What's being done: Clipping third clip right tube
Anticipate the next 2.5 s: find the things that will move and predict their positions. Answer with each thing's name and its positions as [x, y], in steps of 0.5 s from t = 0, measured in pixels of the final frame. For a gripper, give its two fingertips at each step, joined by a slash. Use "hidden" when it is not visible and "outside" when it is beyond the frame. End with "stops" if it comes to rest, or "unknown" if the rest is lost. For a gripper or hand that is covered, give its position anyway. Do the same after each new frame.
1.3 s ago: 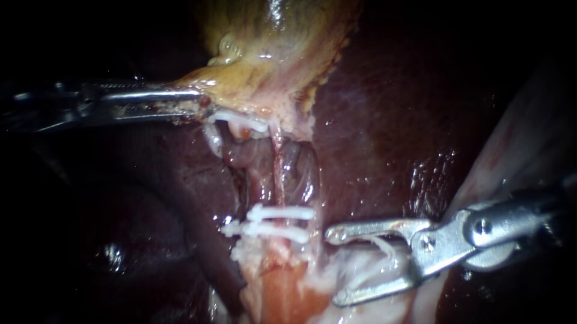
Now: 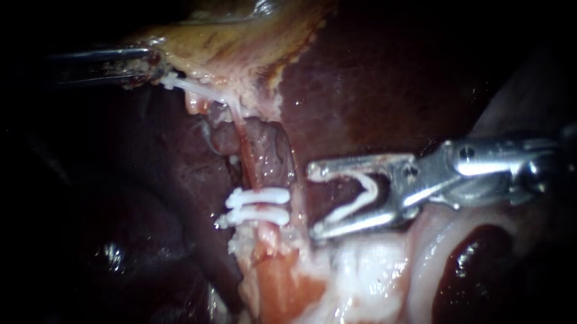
white surgical clip: [344, 198] [291, 160] [248, 147] [234, 143] [225, 140] [217, 138]
right gripper: [307, 170]/[311, 232] [258, 134]/[253, 190] [221, 121]/[211, 177] [203, 121]/[194, 170] [188, 123]/[183, 163] [177, 125]/[173, 157]

